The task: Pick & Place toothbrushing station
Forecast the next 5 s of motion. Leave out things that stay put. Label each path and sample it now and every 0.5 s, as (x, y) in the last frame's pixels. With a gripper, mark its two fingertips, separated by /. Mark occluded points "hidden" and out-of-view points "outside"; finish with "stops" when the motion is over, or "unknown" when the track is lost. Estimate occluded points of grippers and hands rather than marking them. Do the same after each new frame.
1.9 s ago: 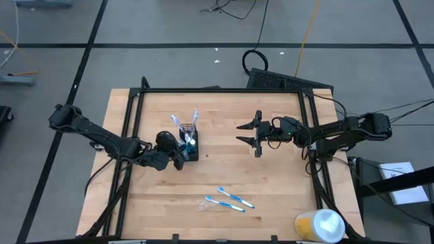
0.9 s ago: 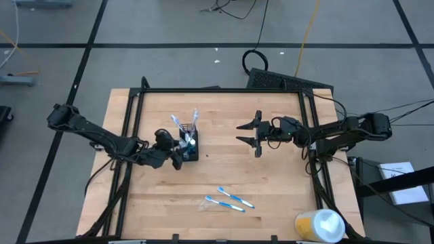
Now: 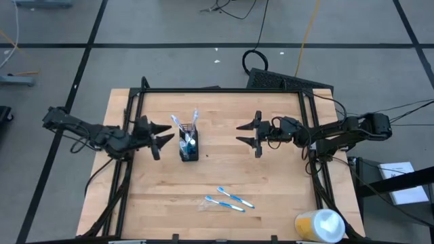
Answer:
blue and white toothbrush: (236, 198) (236, 198) (236, 198) (236, 198) (237, 195) (237, 190) (237, 184) (232, 159) (228, 134) (216, 147) (203, 168)
robot's left gripper: (172, 127)/(175, 134) (165, 116)/(169, 124) (166, 114)/(171, 122) (166, 113)/(171, 120) (166, 113)/(171, 120) (166, 113)/(171, 120) (166, 113)/(171, 120) (166, 113)/(171, 120) (177, 118)/(181, 128) (198, 124)/(201, 134) (196, 117)/(201, 126)
robot's right gripper: (236, 137)/(237, 128) (238, 154)/(236, 145) (237, 179)/(236, 169) (240, 202)/(239, 193) (242, 201)/(242, 193) (244, 196)/(244, 194) (241, 185)/(241, 184) (243, 157)/(243, 157) (234, 136)/(234, 136) (232, 134)/(232, 134) (222, 157)/(221, 153)

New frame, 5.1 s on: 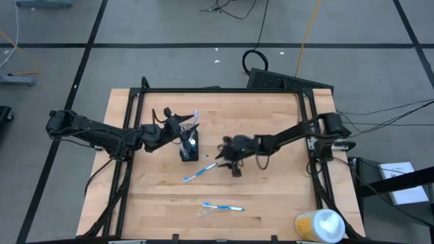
blue and white toothbrush: (200, 173) (200, 173) (199, 168) (209, 158) (218, 148) (223, 135) (226, 127) (226, 127) (226, 127) (219, 125) (204, 130)
robot's left gripper: (195, 116)/(200, 124) (194, 115)/(199, 123) (194, 115)/(199, 123) (194, 116)/(199, 124) (194, 117)/(199, 125) (199, 118)/(203, 127) (216, 122)/(219, 131) (221, 118)/(224, 127) (223, 121)/(223, 124) (223, 122)/(223, 123) (202, 127)/(203, 127)
robot's right gripper: (218, 165)/(217, 158) (209, 172)/(207, 165) (215, 166)/(215, 165) (218, 161)/(218, 161) (227, 147)/(227, 147) (230, 127)/(230, 127) (230, 131)/(230, 131) (230, 132)/(230, 131) (230, 132)/(230, 131) (229, 132)/(229, 130) (229, 132)/(229, 125)

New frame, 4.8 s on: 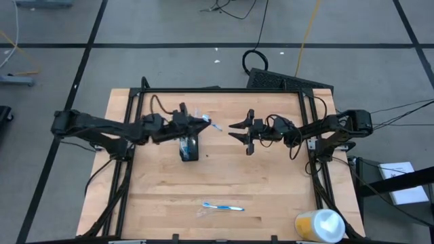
blue and white toothbrush: (212, 123) (191, 141) stops
robot's left gripper: (212, 120)/(213, 121) (193, 136)/(193, 137) (188, 138)/(188, 138) (192, 141)/(192, 141) (195, 143)/(196, 144) (195, 144)/(196, 145) (194, 142)/(197, 146) (191, 136)/(194, 141) (190, 133)/(193, 139) (190, 129)/(194, 135) (189, 124)/(193, 129)
robot's right gripper: (229, 132)/(229, 126) (229, 130)/(229, 124) (229, 130)/(229, 124) (229, 130)/(229, 124) (229, 130)/(229, 124) (229, 130)/(229, 124) (229, 130)/(229, 124) (229, 132)/(229, 126) (229, 143)/(228, 136) (225, 182)/(224, 175) (226, 209)/(224, 198)

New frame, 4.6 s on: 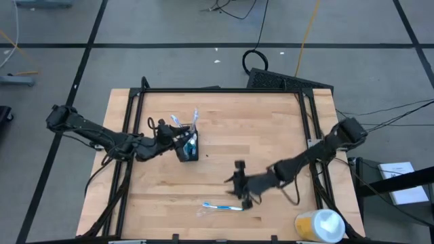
blue and white toothbrush: (224, 207) (224, 204) (225, 201) (226, 199) (229, 169) (233, 139) (234, 132) stops
robot's left gripper: (190, 128)/(194, 133) (189, 123)/(193, 128) (190, 124)/(194, 129) (190, 124)/(194, 129) (191, 123)/(195, 129) (199, 119)/(202, 125) (225, 118)/(226, 124) (233, 124)/(233, 132) (233, 125)/(233, 134) stops
robot's right gripper: (226, 189)/(225, 181) (227, 210)/(225, 199) (231, 206)/(231, 202) (231, 196)/(231, 196) (231, 167)/(231, 166) (236, 139)/(236, 139) (236, 130)/(236, 130) stops

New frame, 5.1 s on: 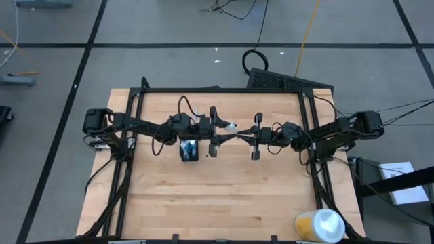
blue and white toothbrush: (235, 131) (229, 128) (223, 125) (208, 134) (197, 139) (189, 143) (190, 145) (191, 148) stops
robot's left gripper: (236, 125)/(237, 134) (236, 129)/(236, 130) (227, 122)/(227, 123) (200, 128)/(200, 129) (190, 135)/(190, 136) (193, 142)/(193, 142) (198, 145)/(198, 146) (199, 146)/(200, 149) (196, 142)/(199, 149) (186, 137)/(189, 146) (170, 134)/(171, 144)

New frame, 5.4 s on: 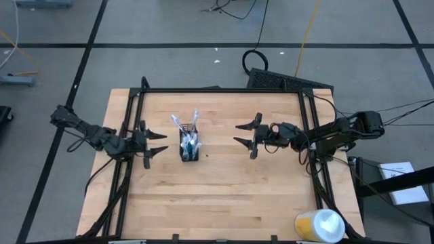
robot's right gripper: (234, 136)/(235, 127) (234, 135)/(236, 126) (234, 136)/(236, 126) (234, 135)/(236, 126) (234, 136)/(236, 126) (234, 136)/(235, 127) (251, 131)/(254, 122) (268, 132)/(270, 123) (274, 130)/(277, 122) (271, 140)/(272, 131) (271, 140)/(272, 132)

